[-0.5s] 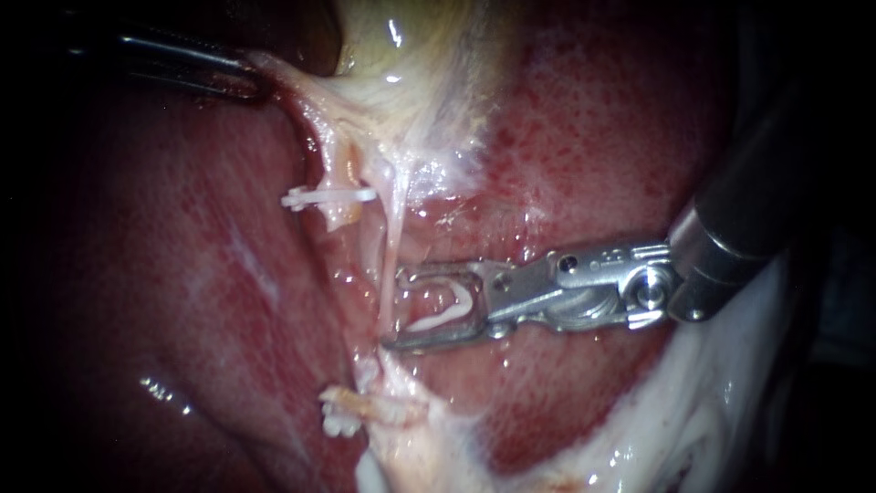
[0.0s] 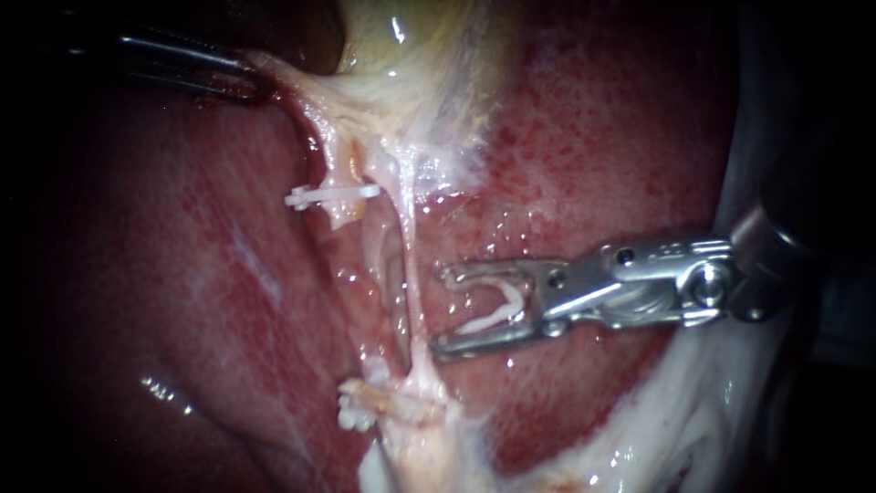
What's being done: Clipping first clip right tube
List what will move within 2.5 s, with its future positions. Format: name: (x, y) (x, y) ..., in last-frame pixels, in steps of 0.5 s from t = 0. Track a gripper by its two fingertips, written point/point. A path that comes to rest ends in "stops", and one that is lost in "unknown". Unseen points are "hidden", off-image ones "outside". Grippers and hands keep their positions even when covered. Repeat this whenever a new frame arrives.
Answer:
white surgical clip: (489, 304) (466, 322) (444, 340) (422, 357) (410, 364) (399, 371)
right gripper: (442, 273)/(434, 349) (419, 293)/(414, 365) (397, 313)/(395, 381) (374, 333)/(375, 397) (363, 349)/(364, 395) (353, 366)/(353, 393)

